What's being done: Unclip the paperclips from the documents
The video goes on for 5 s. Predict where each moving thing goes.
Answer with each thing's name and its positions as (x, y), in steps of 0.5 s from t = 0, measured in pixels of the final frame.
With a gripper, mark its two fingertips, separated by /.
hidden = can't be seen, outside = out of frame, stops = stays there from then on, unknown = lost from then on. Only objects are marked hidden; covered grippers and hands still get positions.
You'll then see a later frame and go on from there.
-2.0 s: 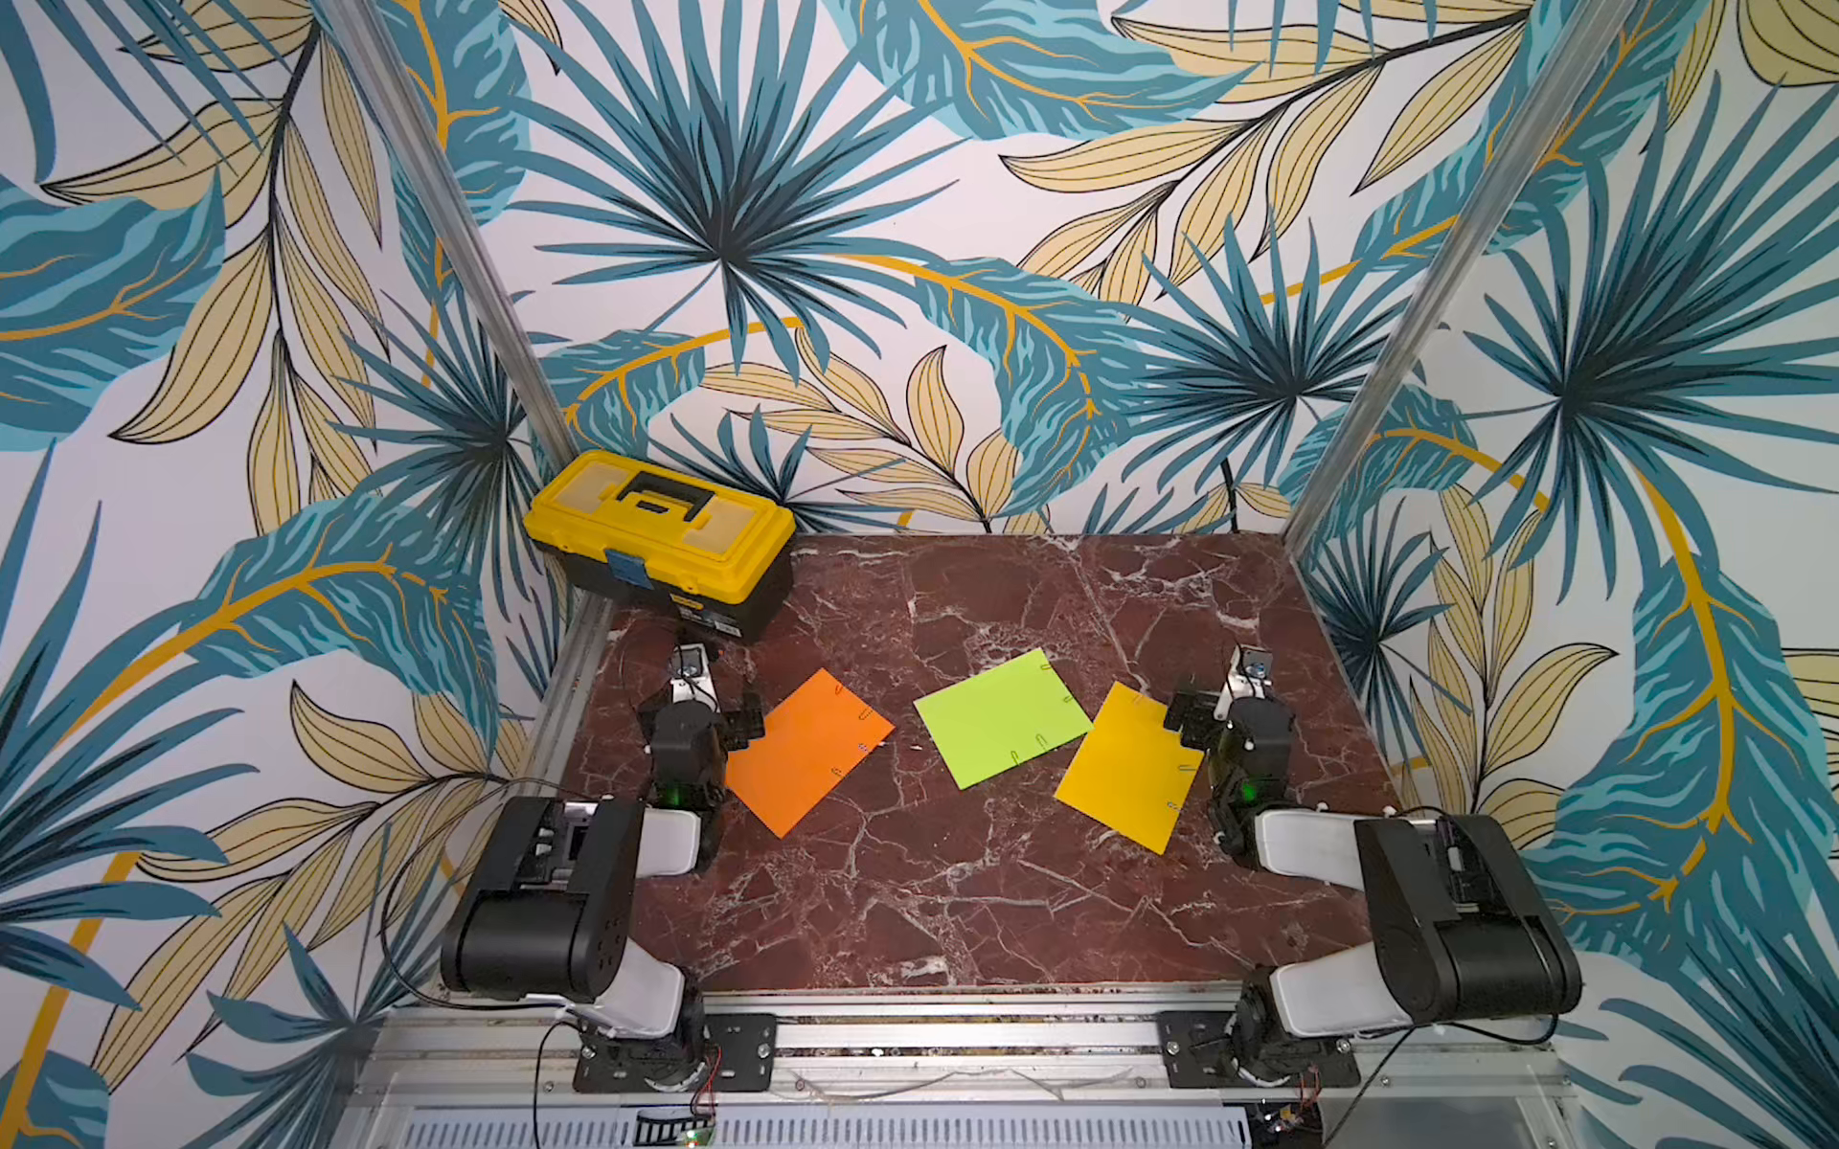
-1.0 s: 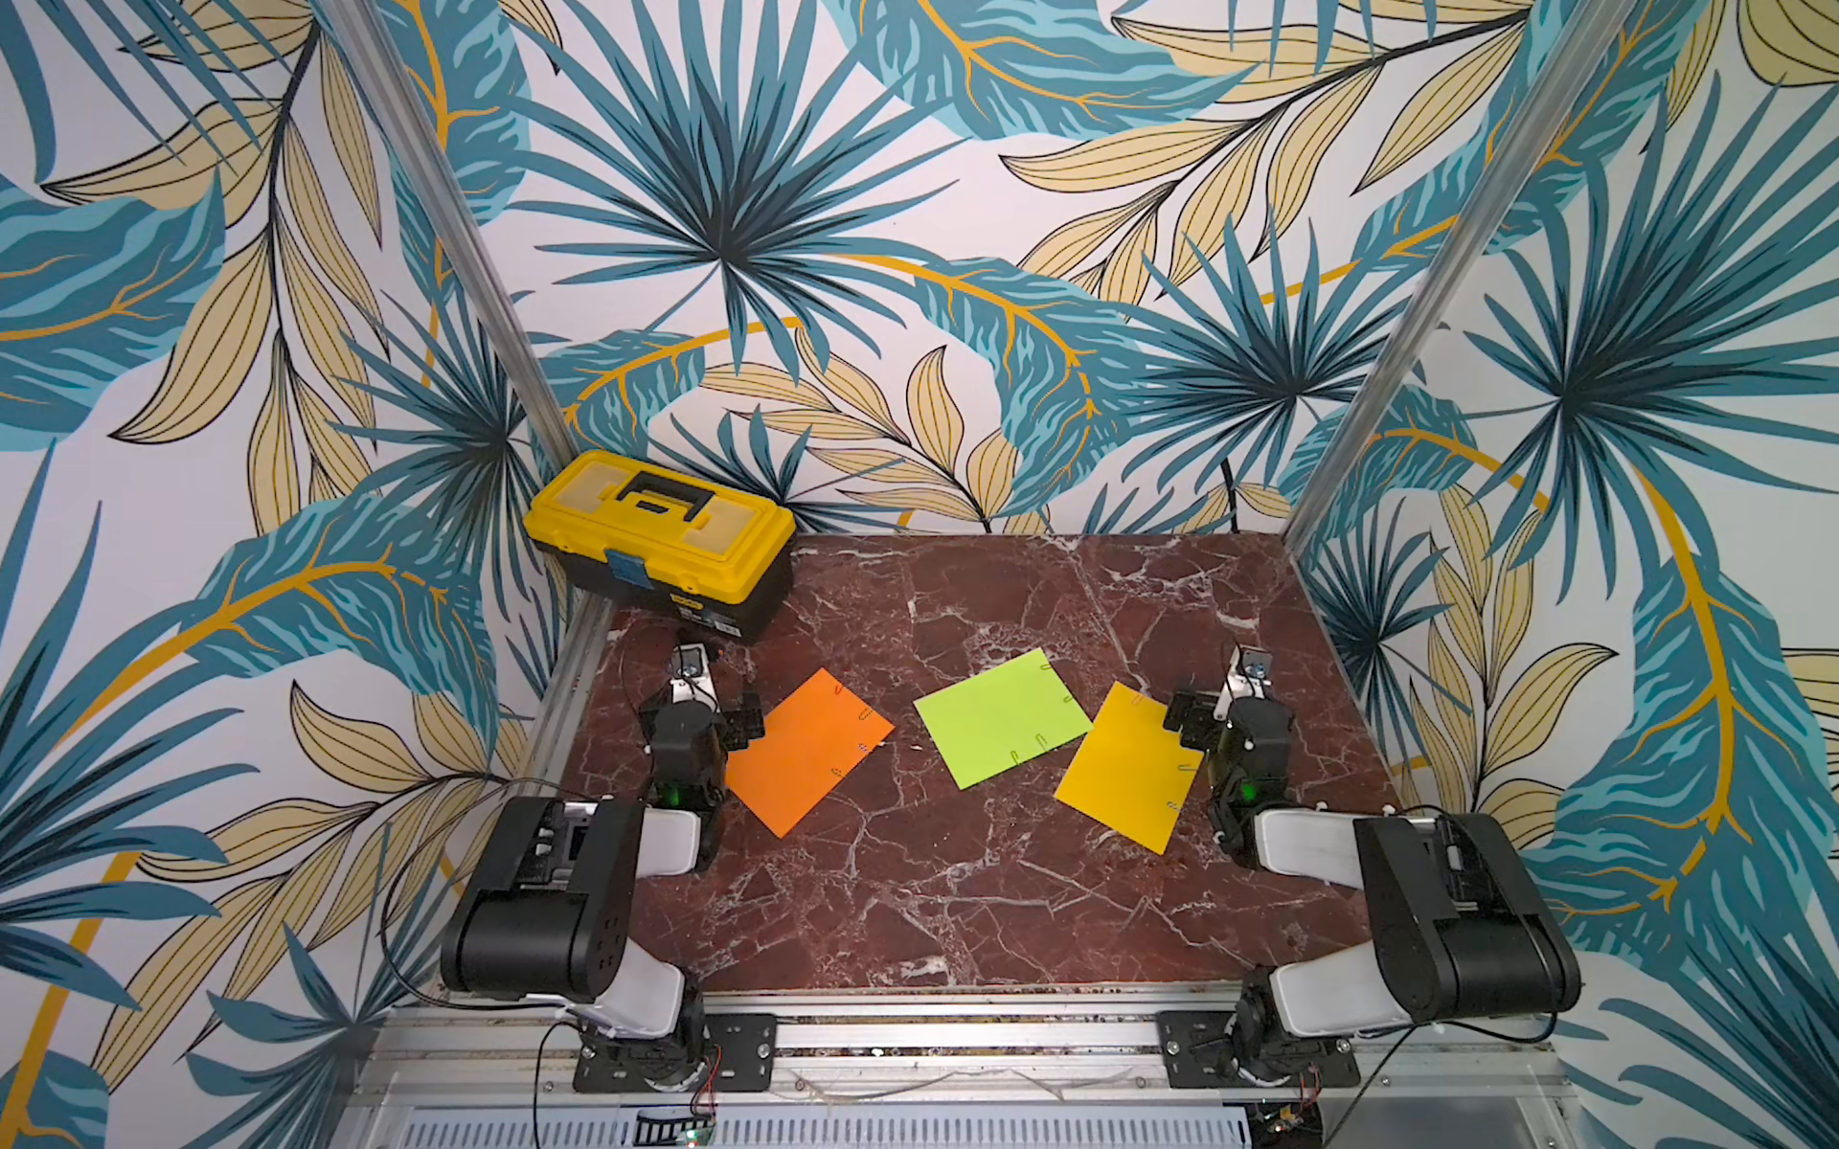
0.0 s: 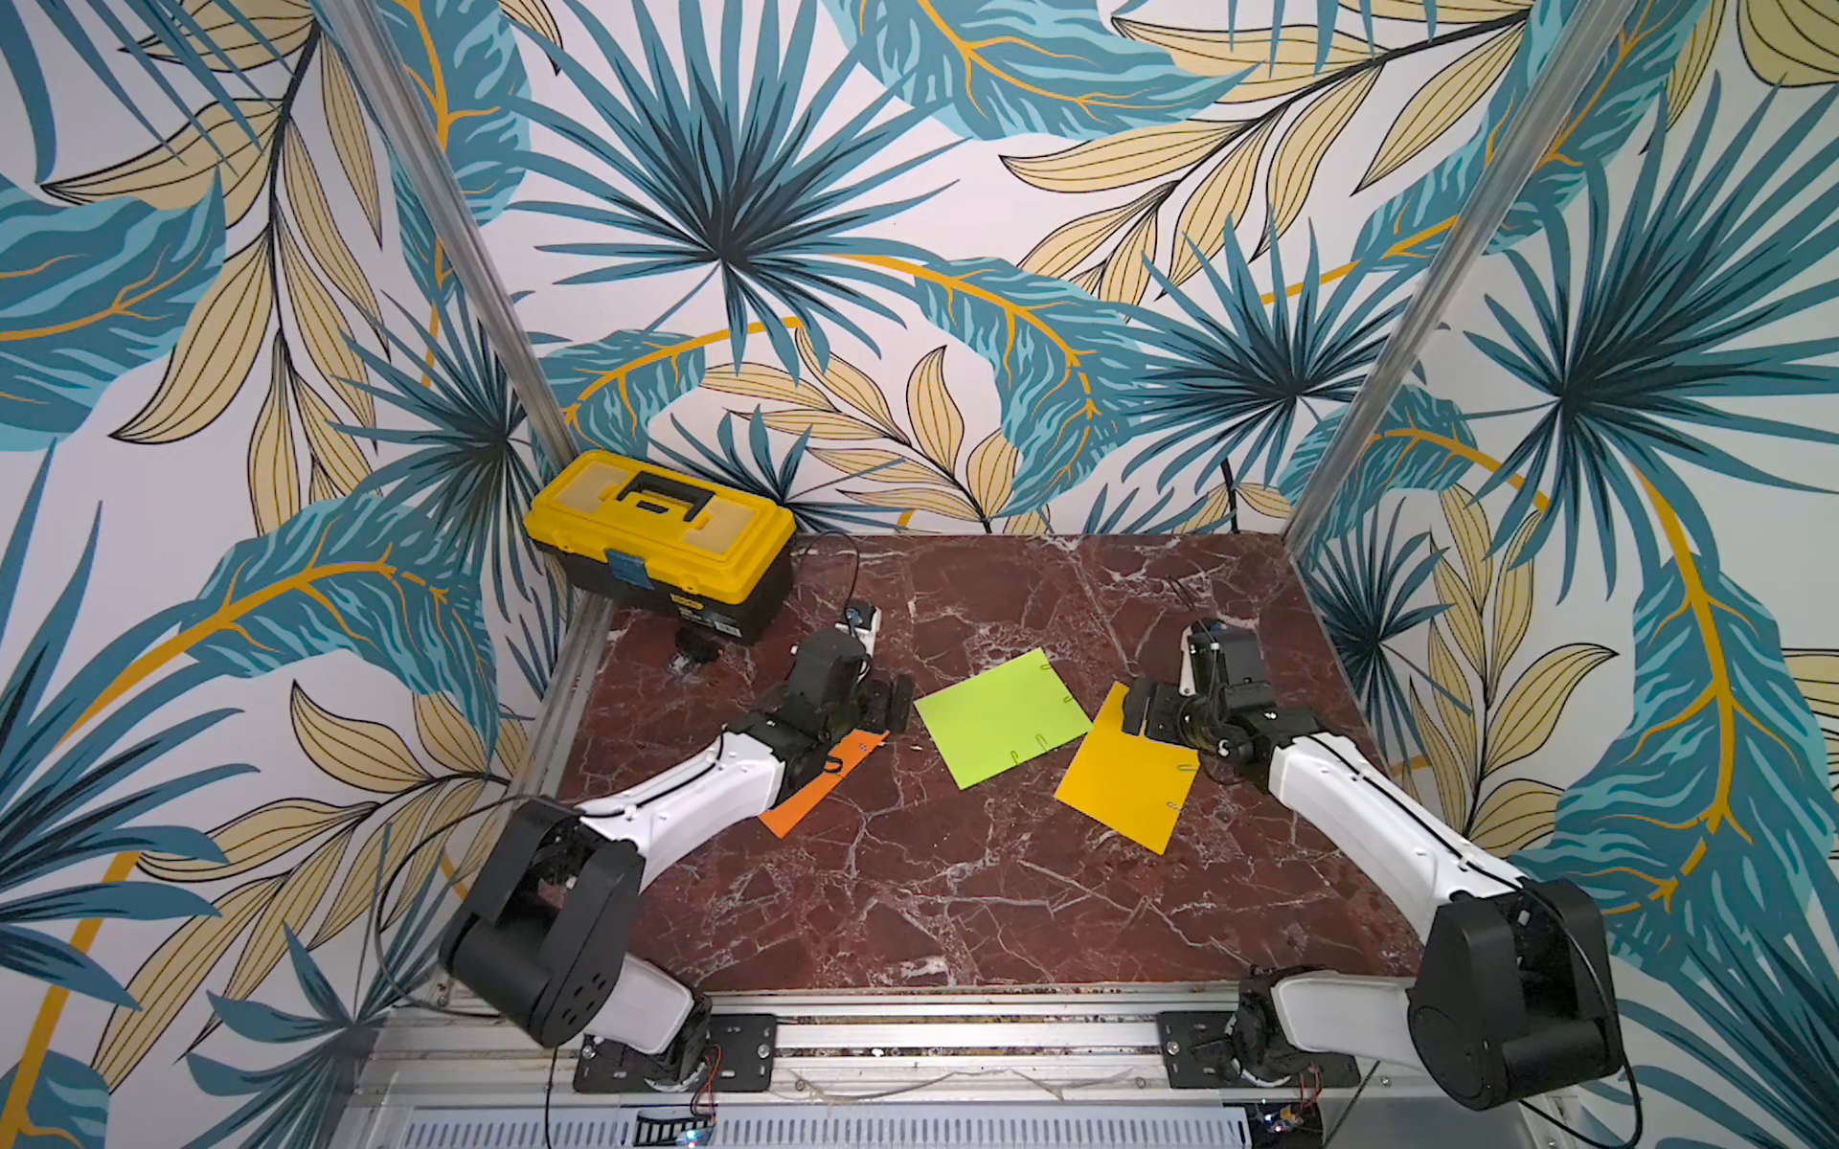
green paper sheet: (1000, 715) (1000, 716) (1004, 720) (1007, 730) (1002, 748) (1000, 755) (992, 785) stops
first paperclip: (1046, 664) (1046, 664) (1044, 664) (1033, 669) (1009, 684) (1000, 689) (949, 716) stops
second paperclip: (1066, 695) (1066, 695) (1066, 695) (1063, 696) (1049, 702) (1043, 704) (995, 714) (989, 718) (988, 718) (999, 720) (1006, 721)
robot's left gripper: (843, 668)/(910, 682) (936, 681)/(984, 693) (932, 716)/(979, 727) (938, 760)/(985, 768) (971, 716)/(1020, 726) (968, 713)/(1012, 723) (933, 774)/(979, 782) (923, 760)/(976, 761) (913, 760)/(960, 750) (937, 745)/(975, 737) (941, 743)/(975, 737)
robot's right gripper: (1129, 702)/(1198, 716) (1123, 715)/(1190, 732) (1121, 716)/(1187, 732) (1105, 720)/(1169, 737) (1079, 726)/(1141, 740) (1080, 718)/(1142, 733) (1047, 735)/(1106, 748) (1010, 711)/(1065, 714) (1001, 728)/(1051, 733) (1003, 731)/(1048, 739) (997, 727)/(1036, 737)

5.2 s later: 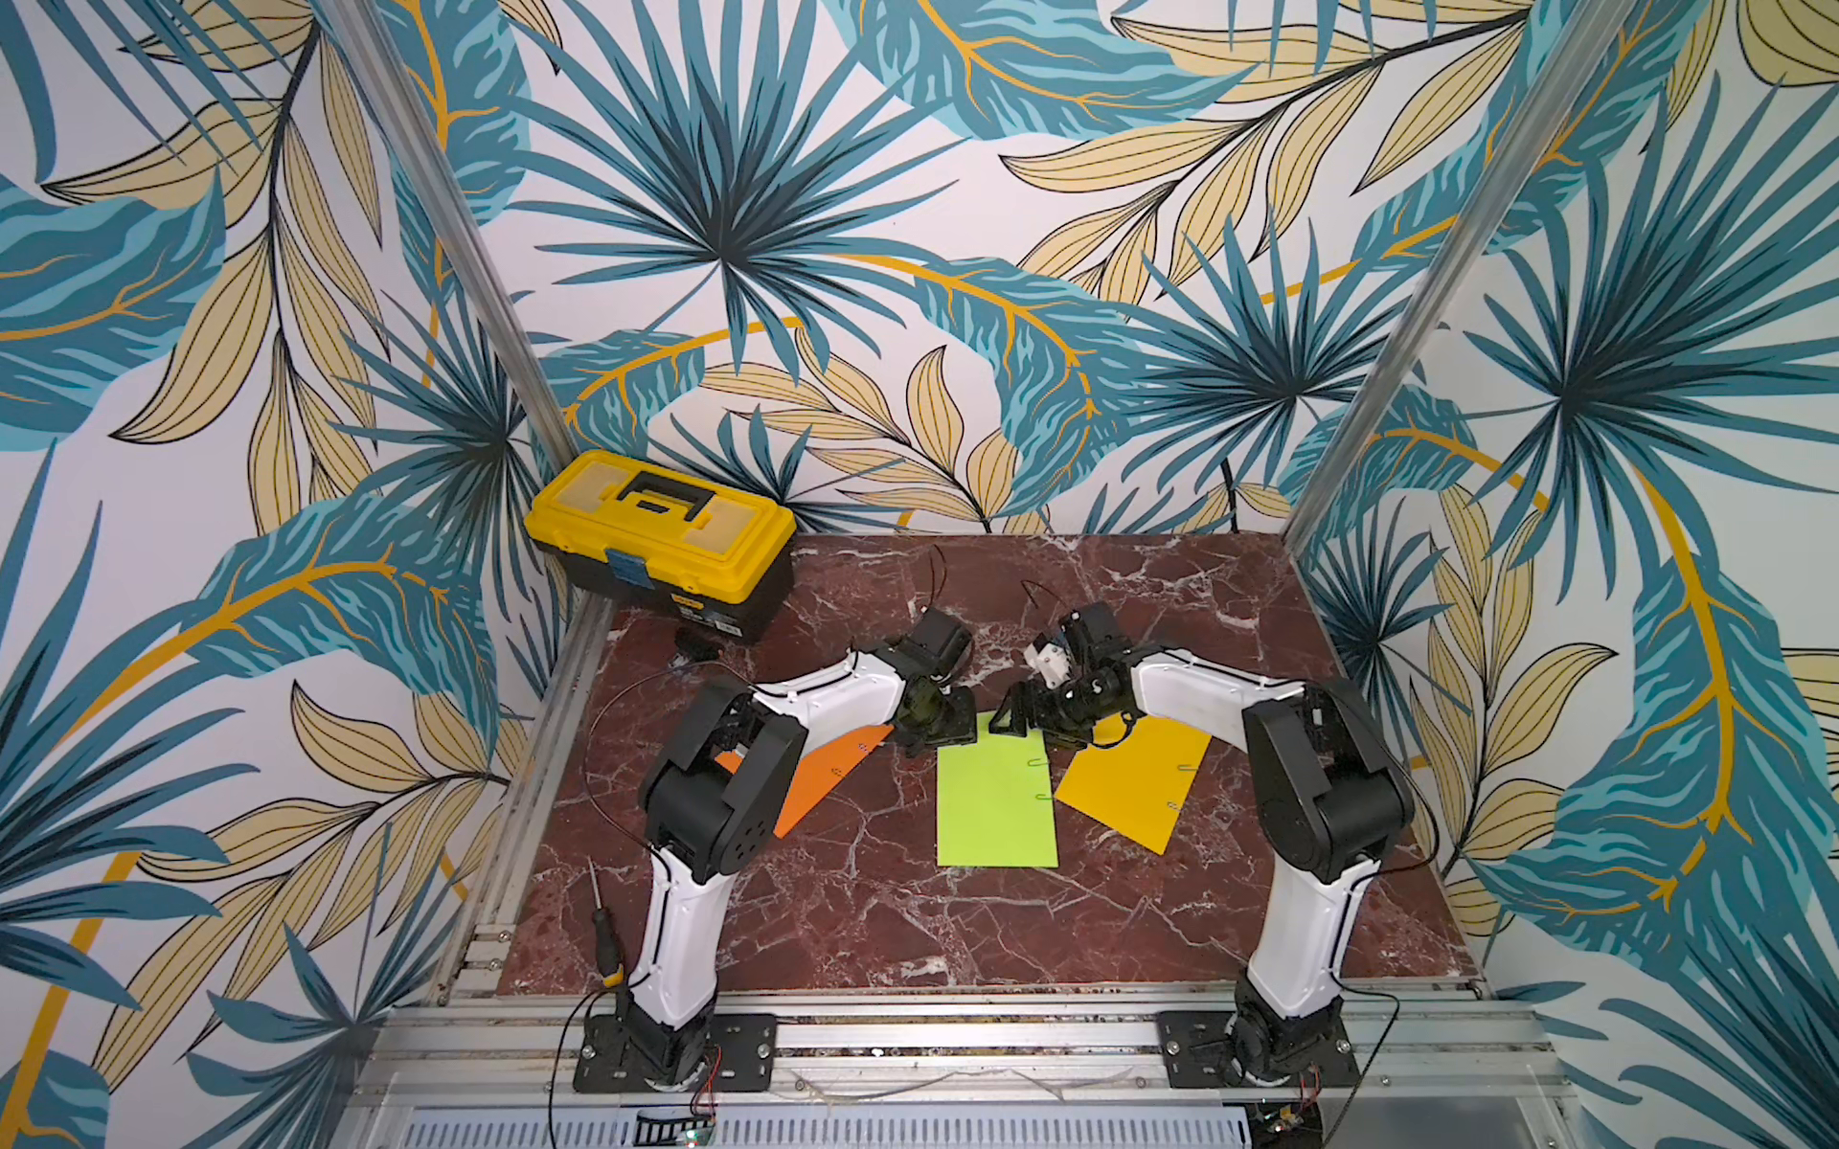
green paper sheet: (994, 790) (986, 798) (983, 807) (995, 812) (1002, 814) (1001, 817) (1001, 811) (1002, 793) (1003, 758) (1006, 718) (1005, 702)
first paperclip: (957, 721) (957, 725) (960, 730) (966, 738) (968, 742) (968, 743) (969, 737) (971, 718) (967, 679) (961, 638) (958, 623)
second paperclip: (1006, 721) (1004, 727) (1006, 735) (1012, 742) (1014, 745) (1014, 746) (1015, 738) (1017, 714) (1014, 675) (1010, 636) (1007, 624)
robot's left gripper: (941, 743)/(975, 737) (941, 743)/(975, 738) (944, 745)/(978, 740) (947, 760)/(976, 756) (951, 764)/(968, 761) (951, 764)/(967, 762) (951, 764)/(966, 761) (921, 763)/(957, 757) (916, 718)/(956, 712) (944, 693)/(977, 690) (950, 693)/(977, 690)
robot's right gripper: (992, 729)/(1029, 739) (994, 729)/(1029, 737) (1007, 755)/(1043, 771) (998, 737)/(1029, 759) (997, 738)/(1027, 759) (1004, 747)/(1026, 760) (1022, 763)/(1023, 763) (1020, 733)/(1020, 733) (1015, 693)/(1015, 693) (1011, 657)/(1011, 657) (1007, 639)/(1007, 639)

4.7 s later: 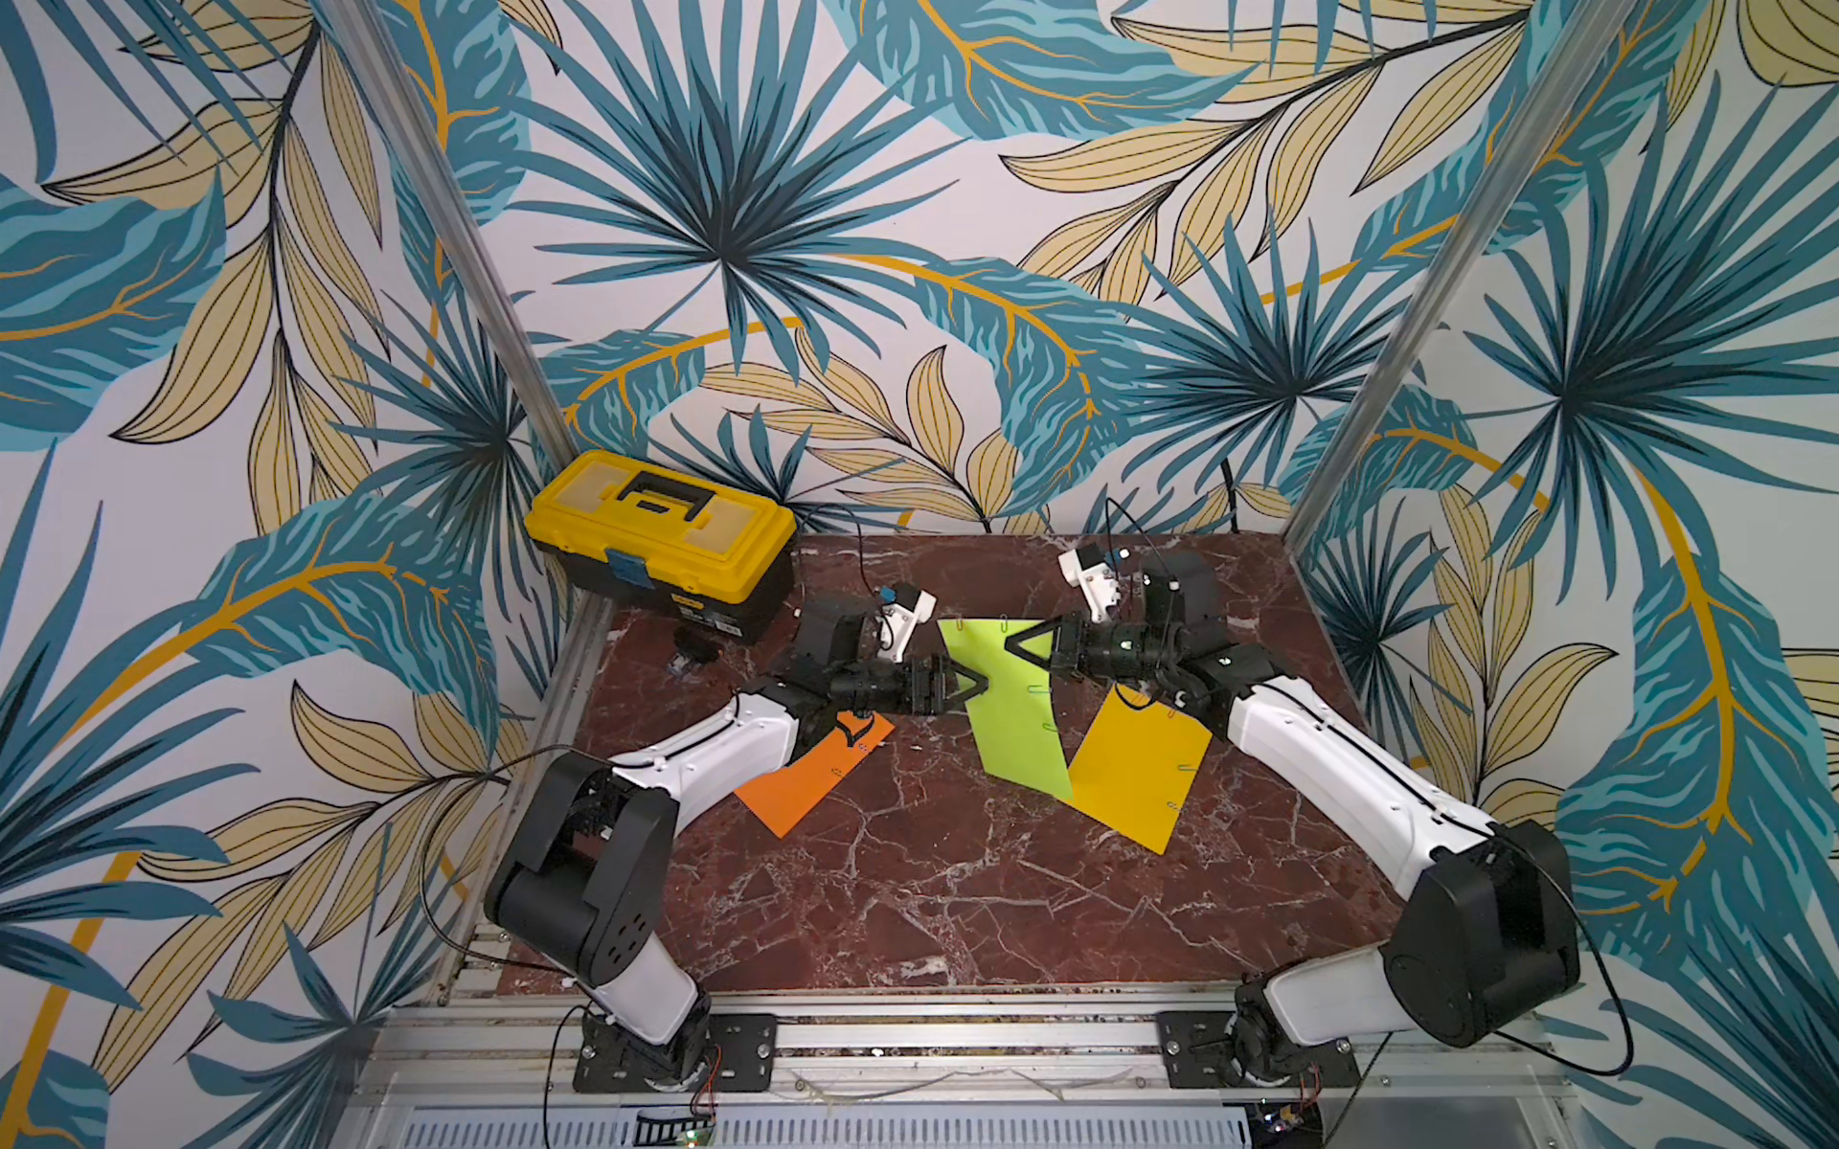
green paper sheet: (1009, 704) (1003, 701) (1001, 694) (1000, 689) (980, 701) (971, 710) (962, 731) (957, 764) stops
first paperclip: (960, 626) (957, 620) (959, 611) (957, 612) (948, 612) (948, 615) (949, 647) (963, 689) (963, 709) stops
second paperclip: (1009, 626) (1006, 623) (1006, 616) (1006, 612) (1000, 618) (1000, 623) (997, 658) (1008, 710) (1006, 732) stops
robot's left gripper: (955, 686)/(983, 683) (944, 693)/(970, 693) (942, 670)/(963, 674) (965, 657)/(974, 663) (962, 657)/(970, 660) (965, 657)/(965, 657) (956, 687)/(956, 687) (968, 731)/(968, 731) stops
robot's right gripper: (1008, 644)/(1008, 644) (1007, 639)/(1007, 639) (1010, 635)/(1010, 635) (1004, 627)/(1004, 627) (1004, 633)/(1004, 633) (1004, 644)/(1007, 647) (1015, 675)/(1043, 678) (1014, 696)/(1034, 677) (992, 716)/(1001, 692) (971, 719)/(976, 700) (968, 709)/(970, 699)

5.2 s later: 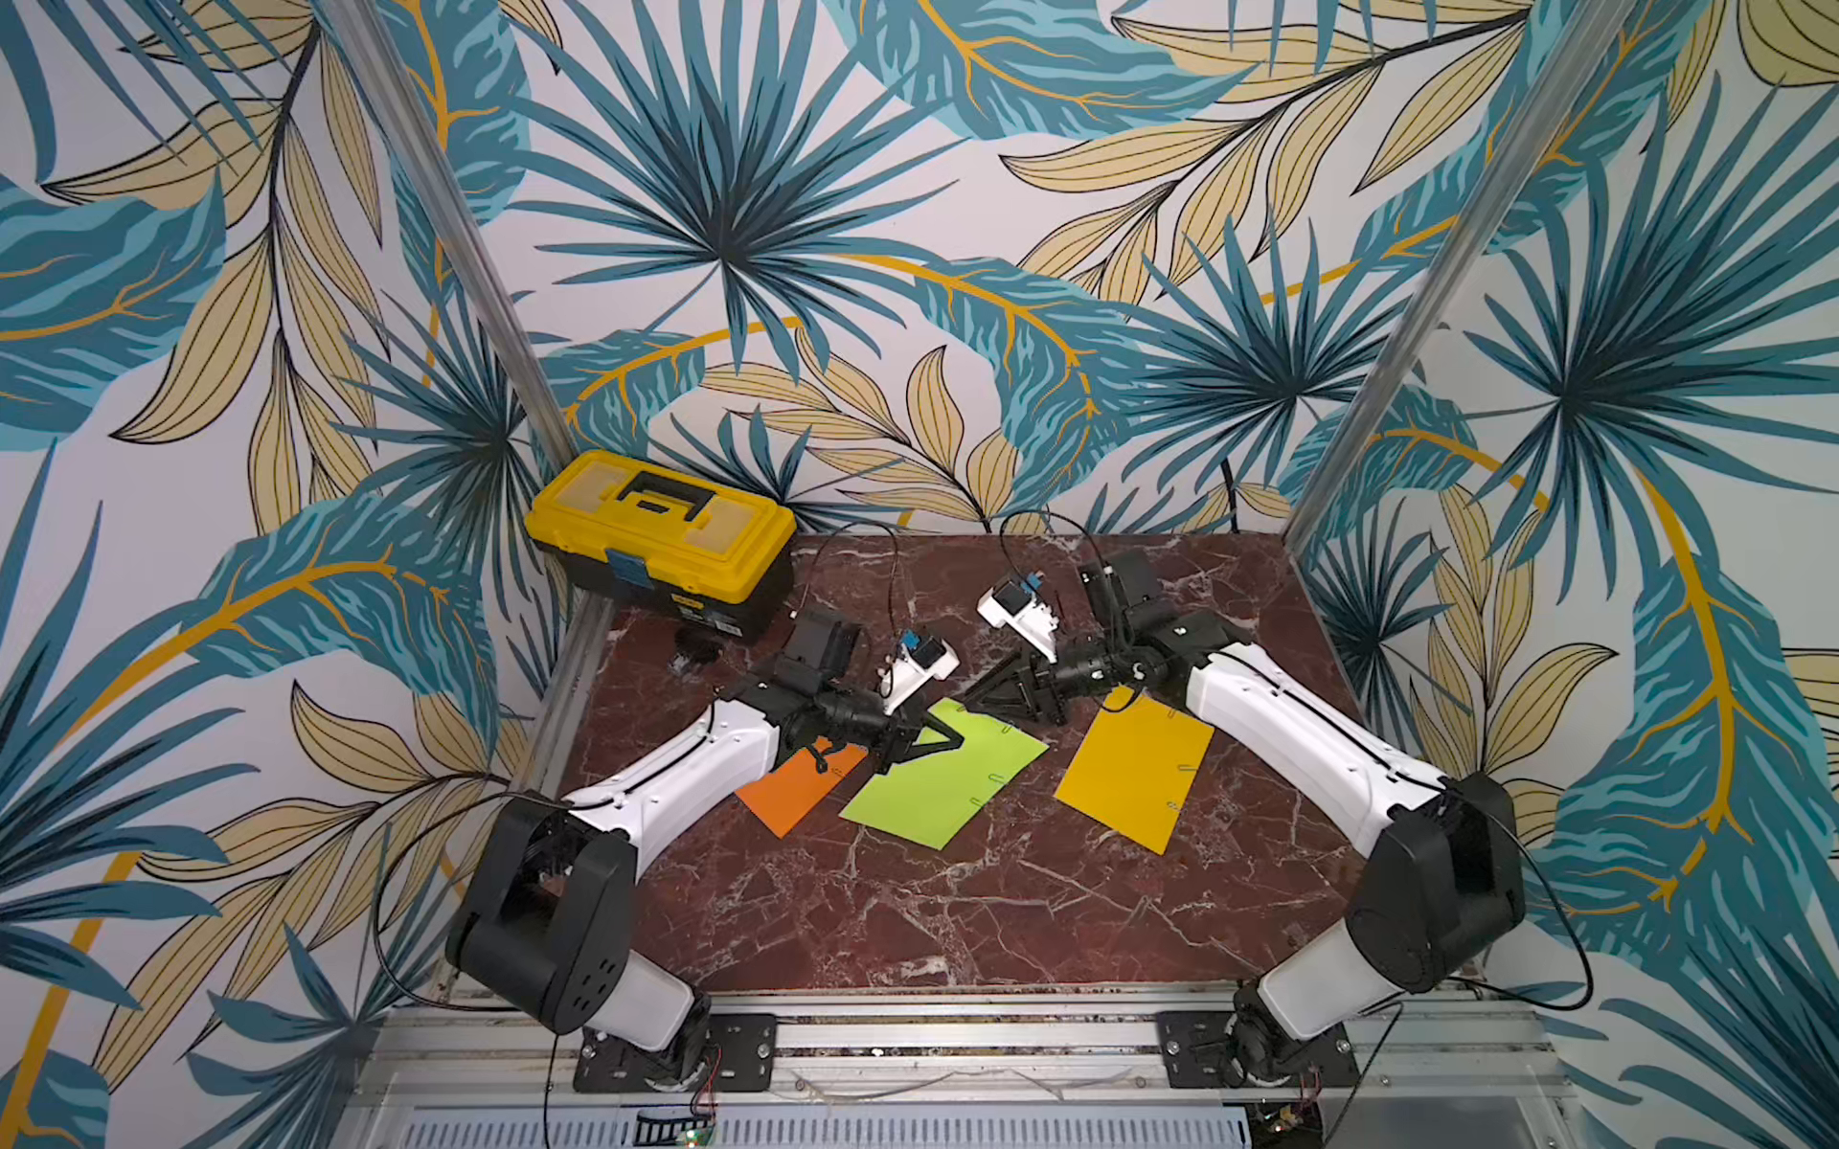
first paperclip: (963, 707) (963, 707) (963, 707) (963, 704) (963, 701) (966, 696) (976, 686) (1034, 655) (1075, 649) stops
robot's right gripper: (967, 705)/(969, 698) (966, 708)/(967, 702) (967, 708)/(968, 704) (968, 707)/(969, 703) (969, 704)/(969, 704) (970, 700)/(970, 700) (979, 692)/(979, 692) (1037, 636)/(1037, 636) (1086, 642)/(1086, 642) (1077, 657)/(1077, 657) (1074, 669)/(1074, 669)

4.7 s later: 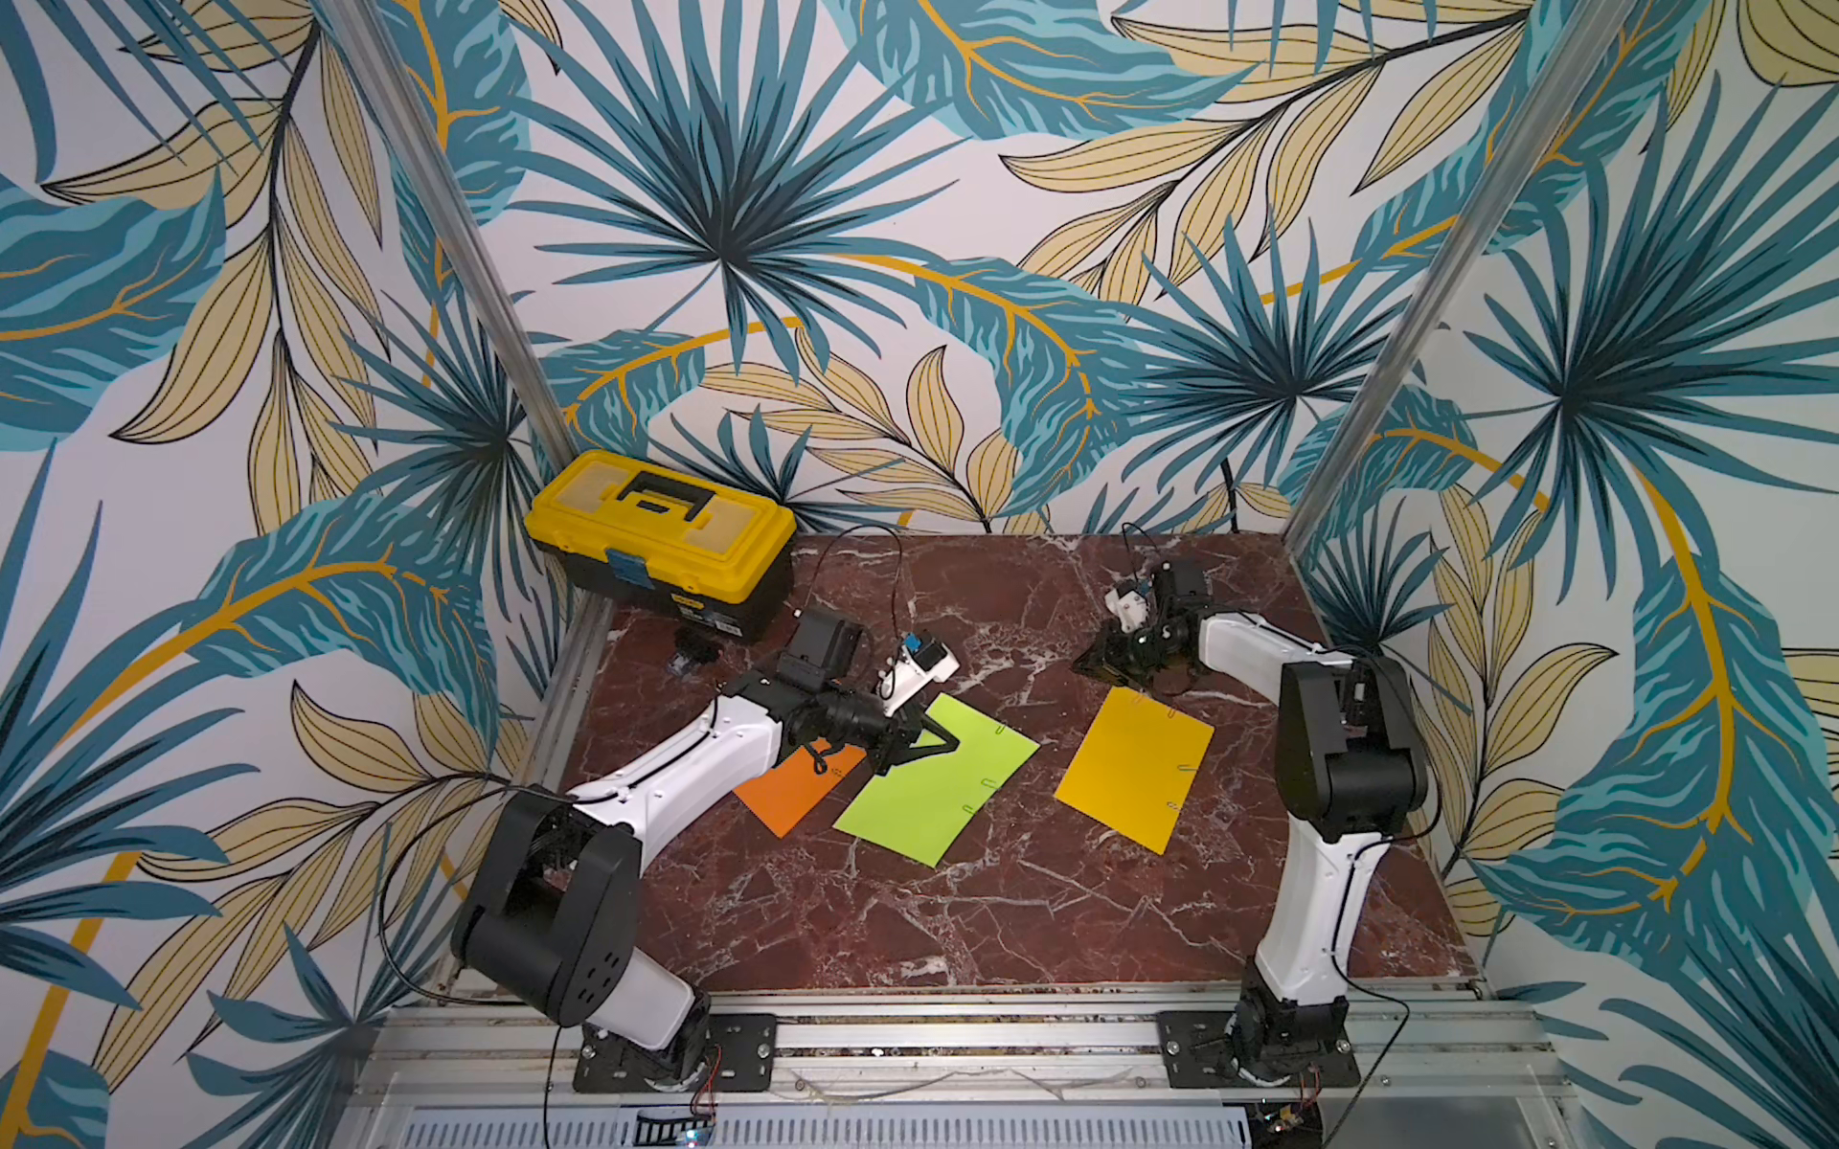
green paper sheet: (937, 778) (937, 778) (937, 778) (937, 775) (937, 758) (937, 742) (937, 725) (937, 716) (939, 712) (937, 715) (937, 732)
second paperclip: (997, 730) (997, 730) (997, 730) (996, 725) (993, 704) (989, 682) (986, 668) (986, 659) (986, 650) (983, 646) (974, 666)
robot's left gripper: (955, 745)/(955, 745) (955, 745)/(955, 745) (954, 744)/(955, 745) (954, 744)/(954, 744) (950, 734)/(950, 734) (944, 706)/(944, 706) (947, 687)/(947, 687) stops
robot's right gripper: (1074, 666)/(1074, 666) (1073, 673)/(1073, 673) (1069, 657)/(1072, 659) (1067, 659)/(1079, 667) (1081, 664)/(1096, 671) (1039, 696)/(1054, 691) (1025, 692)/(1036, 677) (1030, 692)/(1042, 677) (998, 685)/(1003, 672) (993, 680)/(993, 680) (988, 694)/(988, 694)

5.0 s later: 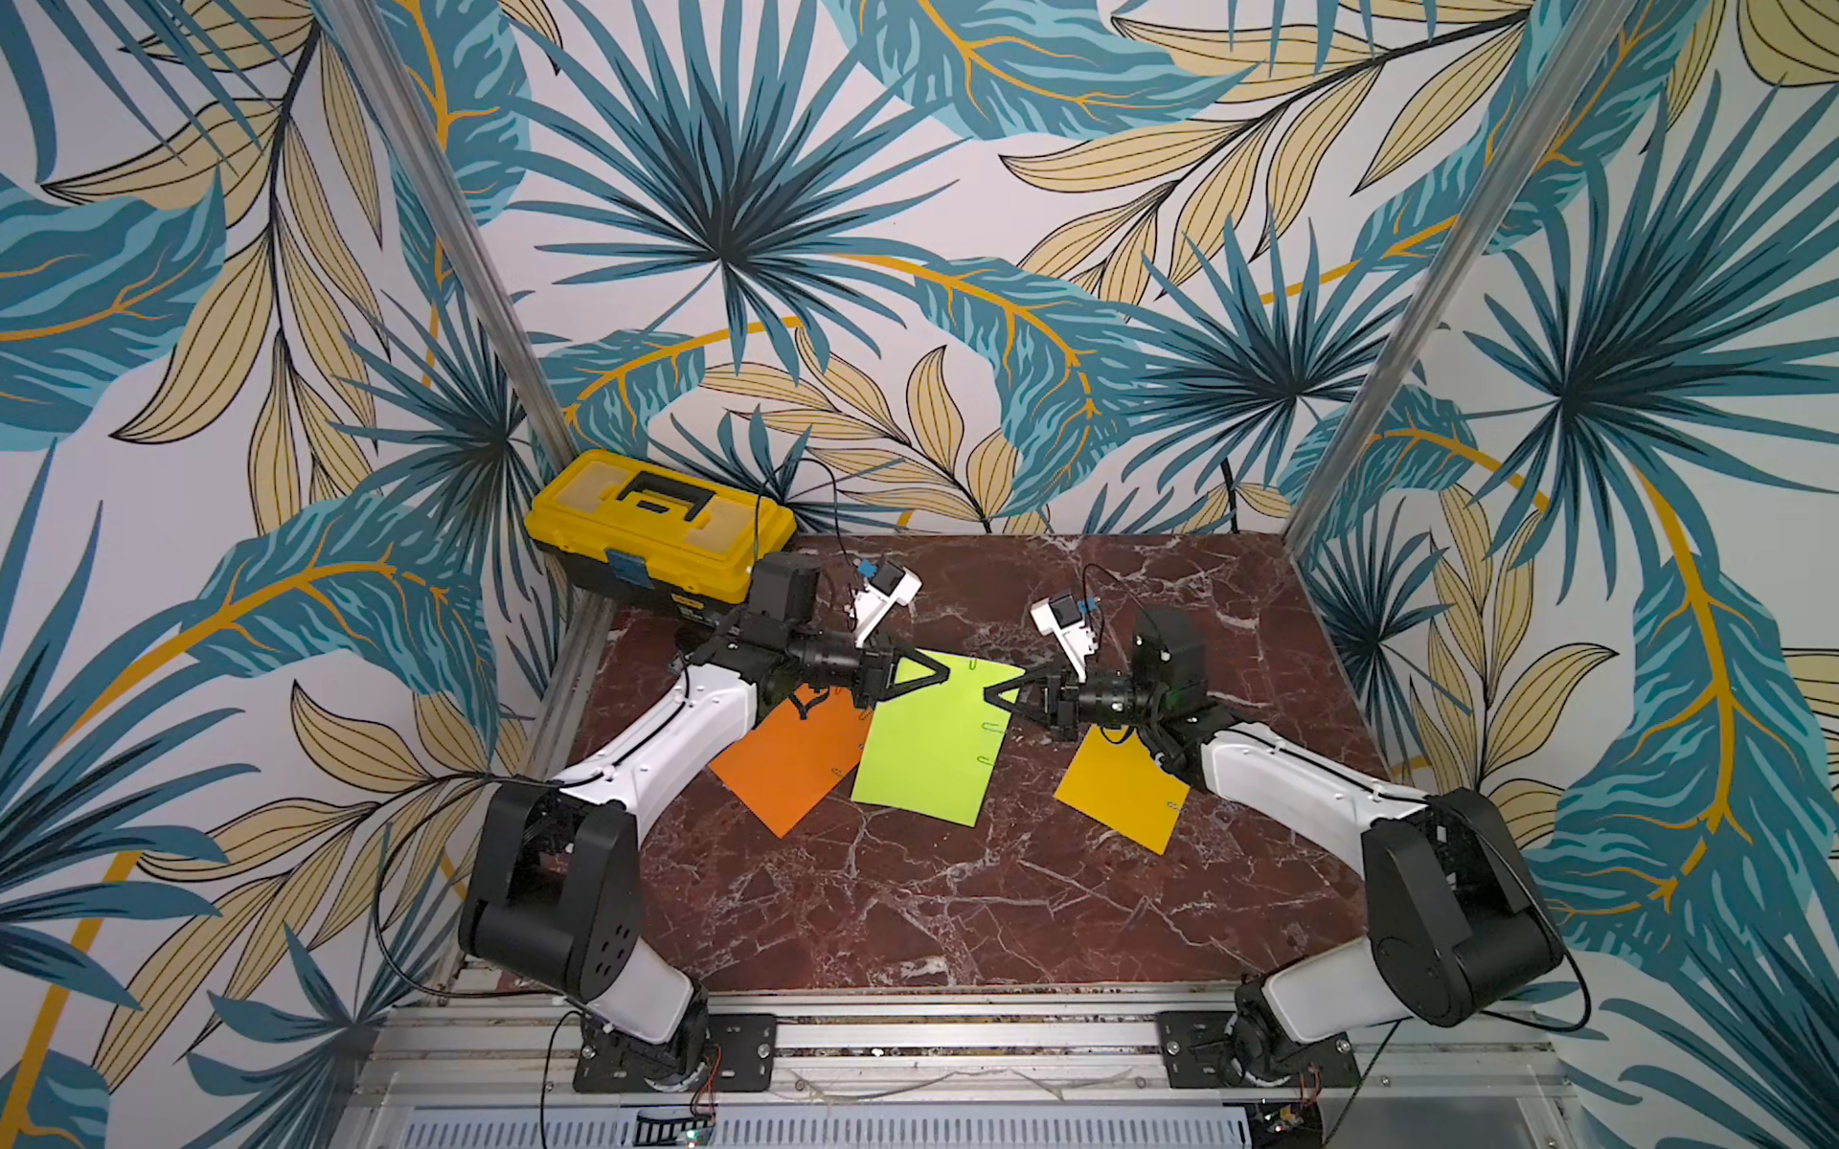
green paper sheet: (937, 732) (930, 752) (924, 770) (922, 780) stops
second paperclip: (974, 666) (971, 688) (967, 709) stops
robot's left gripper: (947, 674)/(947, 675) (942, 688)/(942, 689) (943, 719)/(943, 719) stops

